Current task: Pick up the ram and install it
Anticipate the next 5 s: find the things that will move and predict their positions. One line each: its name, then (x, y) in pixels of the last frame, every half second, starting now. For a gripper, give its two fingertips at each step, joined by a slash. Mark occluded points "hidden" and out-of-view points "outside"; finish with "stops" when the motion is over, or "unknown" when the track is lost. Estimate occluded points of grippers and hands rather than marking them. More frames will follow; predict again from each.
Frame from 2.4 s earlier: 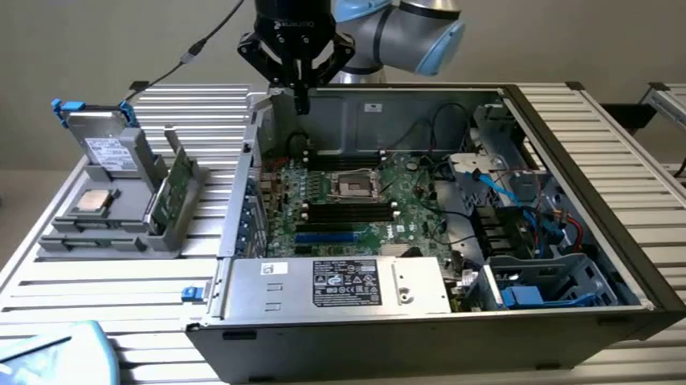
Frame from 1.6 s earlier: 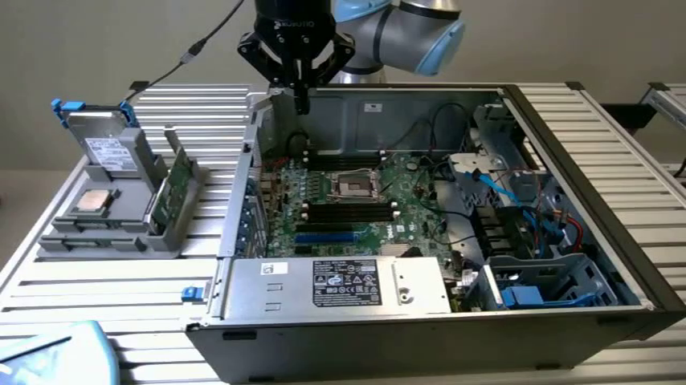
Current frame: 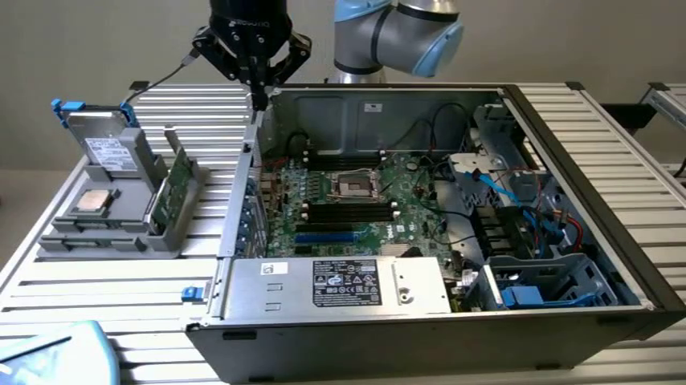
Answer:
gripper: (262, 105)/(262, 105) (245, 106)/(244, 105) (229, 106)/(228, 106) (213, 108)/(213, 107) (199, 109)/(198, 109) (187, 110)/(186, 110) (175, 110)/(174, 110) (162, 111)/(162, 111) (150, 112)/(149, 112) (137, 112)/(137, 112) (127, 113)/(126, 113)

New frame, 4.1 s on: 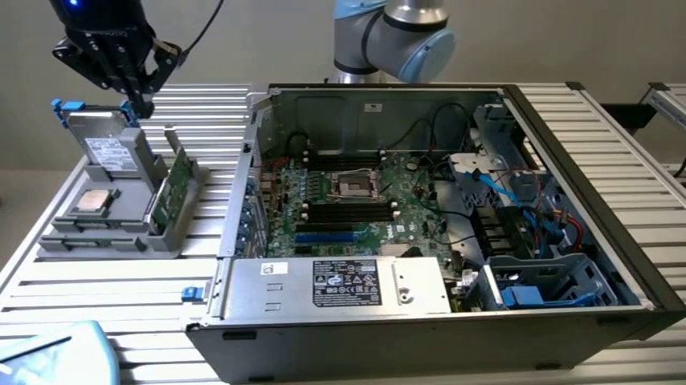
gripper: (147, 112)/(147, 112) (135, 113)/(134, 113) (125, 113)/(125, 113) (116, 114)/(115, 114) (108, 116)/(107, 116) (96, 118)/(95, 118) (83, 121)/(82, 121) (73, 126)/(73, 126) (66, 134)/(65, 134) (64, 139)/(63, 139) (64, 140)/(63, 140)

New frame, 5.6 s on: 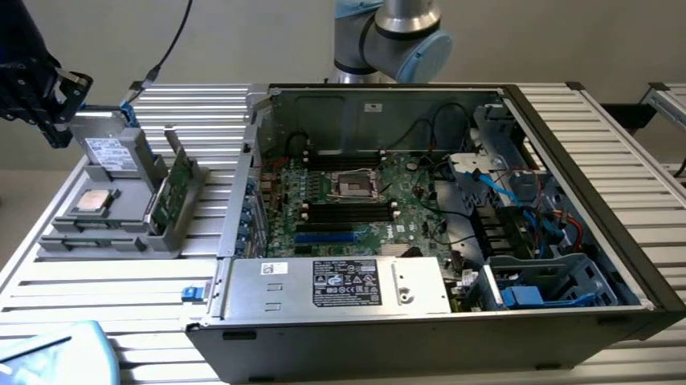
gripper: (64, 140)/(63, 140) (64, 140)/(63, 140) (62, 140)/(61, 140) (60, 142)/(60, 142) (59, 145)/(59, 145) (59, 148)/(59, 148) (60, 152)/(59, 152) (61, 157)/(60, 157) (61, 160)/(60, 160) stops

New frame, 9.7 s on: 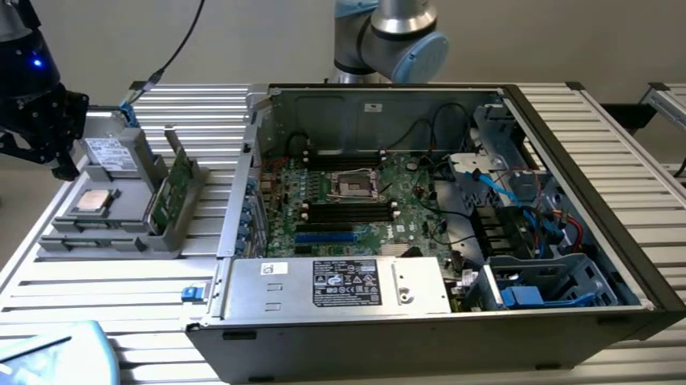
gripper: (68, 175)/(68, 175) (67, 176)/(67, 176) (68, 177)/(67, 177) (70, 175)/(70, 175) (64, 174)/(64, 174) (60, 174)/(60, 174) (59, 173)/(59, 173) (58, 173)/(57, 173) (57, 173)/(56, 173) (59, 169)/(54, 177) (61, 169)/(53, 180)

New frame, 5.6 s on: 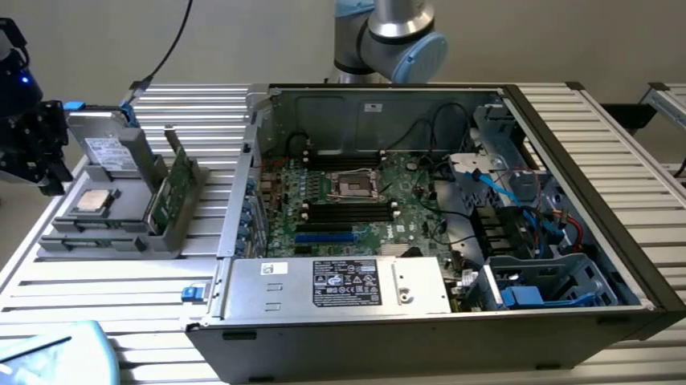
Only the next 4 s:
gripper: (63, 179)/(55, 190) (64, 187)/(56, 199) (67, 194)/(59, 205) (69, 200)/(62, 212) (73, 207)/(66, 219) (80, 213)/(73, 225) (84, 218)/(77, 230) (88, 222)/(81, 234) (91, 226)/(84, 238)

